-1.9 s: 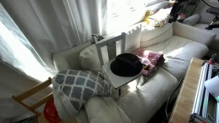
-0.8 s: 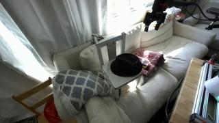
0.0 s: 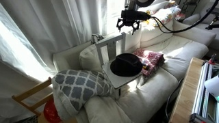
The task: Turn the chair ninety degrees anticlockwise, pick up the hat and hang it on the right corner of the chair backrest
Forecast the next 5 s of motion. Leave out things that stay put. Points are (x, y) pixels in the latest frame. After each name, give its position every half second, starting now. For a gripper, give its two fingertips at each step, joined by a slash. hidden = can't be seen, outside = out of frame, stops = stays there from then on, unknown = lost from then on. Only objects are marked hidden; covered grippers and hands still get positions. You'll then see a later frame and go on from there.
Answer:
black hat: (126, 65) (126, 65) (126, 65) (126, 65) (125, 65) (126, 65) (126, 65) (126, 64) (126, 64) (127, 62) (128, 59)
gripper: (132, 34)/(120, 33) (129, 35)/(118, 34) (122, 38)/(111, 35) (115, 44)/(105, 41) (111, 42)/(102, 38) (110, 49)/(102, 44) (106, 49)/(101, 47) (105, 48)/(102, 47) (105, 48)/(102, 47) (108, 46)/(104, 46) (112, 43)/(108, 42)

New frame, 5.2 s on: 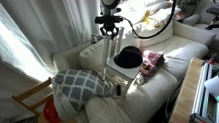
small white wooden chair: (121, 63) (124, 64) (126, 65) (128, 66) (129, 68) (129, 70) (128, 71) (126, 74) (126, 76) stops
black hat: (129, 57) (130, 57) (130, 56) (131, 55) (131, 55) (130, 55) (130, 55) (126, 58) (121, 64) (119, 64) (119, 64)
gripper: (113, 40)/(109, 40) (116, 36)/(112, 37) (122, 35)/(118, 36) (127, 37)/(123, 38) (131, 36)/(128, 38) (127, 43)/(124, 45) (128, 43)/(124, 44) (122, 50)/(118, 53) (120, 54)/(117, 57) (118, 58)/(115, 61) (117, 60)/(114, 63)

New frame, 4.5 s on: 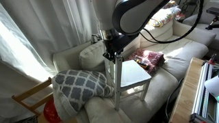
gripper: (118, 59)/(114, 62) (117, 60)/(114, 63) (117, 60)/(113, 64) (115, 57)/(110, 67) (113, 56)/(111, 67) (114, 51)/(114, 62) (114, 46)/(114, 56) (119, 34)/(115, 43) (120, 34)/(115, 43) (126, 34)/(121, 41) (122, 40)/(118, 45)

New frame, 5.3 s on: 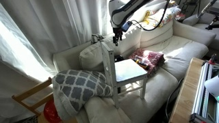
black hat: (118, 64) (118, 64) (118, 64) (118, 64) (118, 64) (118, 64) (118, 64) (117, 62) (115, 56) (111, 49) (103, 46)
gripper: (121, 40)/(117, 45) (122, 43)/(119, 48) (120, 48)/(119, 52) (119, 49)/(118, 53) (117, 53)/(119, 57) (117, 56)/(119, 60) (117, 58)/(118, 60) (116, 57)/(117, 57) (114, 45)/(114, 46) (110, 37)/(110, 38) (104, 33)/(104, 33)

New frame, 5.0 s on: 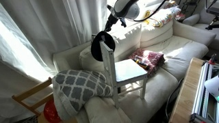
black hat: (103, 46) (101, 47) (104, 50) (103, 50) (102, 51) stops
gripper: (104, 33)/(104, 33) (105, 34)/(105, 34) (110, 42)/(110, 43) (110, 45)/(111, 46) (109, 42)/(113, 46) (109, 36)/(115, 42) (114, 29)/(118, 35) (122, 21)/(125, 24) (132, 15)/(136, 15) (137, 15)/(143, 14) unknown

